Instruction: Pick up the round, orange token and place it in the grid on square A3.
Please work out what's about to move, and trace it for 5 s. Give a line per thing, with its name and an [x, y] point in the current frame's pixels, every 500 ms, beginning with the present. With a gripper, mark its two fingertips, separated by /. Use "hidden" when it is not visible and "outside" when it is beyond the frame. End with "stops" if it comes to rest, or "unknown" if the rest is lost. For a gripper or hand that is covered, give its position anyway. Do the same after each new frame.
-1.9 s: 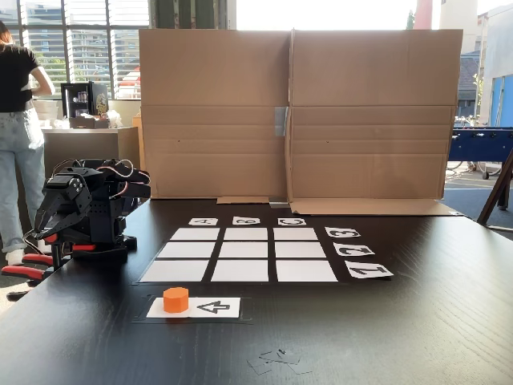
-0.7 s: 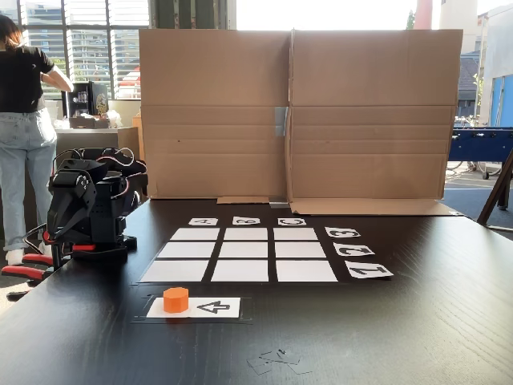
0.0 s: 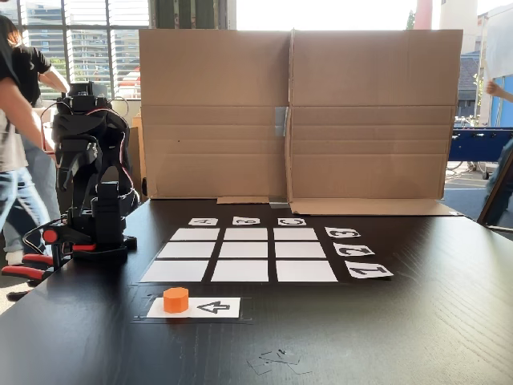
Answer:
orange token: [176, 300] [176, 300] [176, 300] [176, 300] [176, 300] [177, 300] [179, 296] [182, 270] [190, 234] [201, 202] [196, 206]
black robot gripper: [63, 189]/[63, 182] [116, 245]/[115, 236] [128, 262]/[151, 245] [140, 279]/[186, 253] [151, 297]/[221, 262] [159, 301]/[223, 277] [166, 300]/[222, 284] [169, 276]/[209, 266] [178, 241]/[204, 232] [192, 209]/[207, 198] [191, 212]/[196, 203]

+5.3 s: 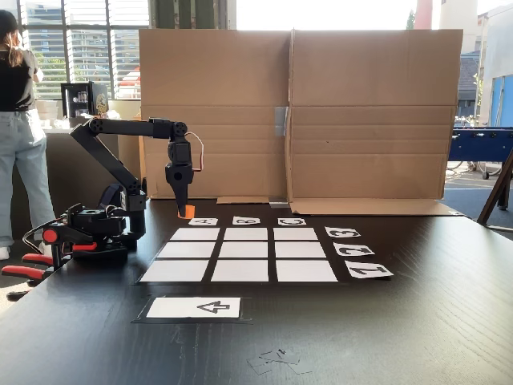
orange token: [186, 212] [192, 218] [198, 225] [199, 226] stops
black robot gripper: [182, 217]/[185, 209] [188, 223]/[191, 215] [195, 229]/[197, 221] [210, 216]/[214, 202] [225, 202]/[231, 184] [209, 171]/[215, 154] [134, 137]/[137, 127] [34, 192]/[36, 185] [39, 234]/[38, 228] [40, 243]/[38, 237] [40, 243]/[38, 237]

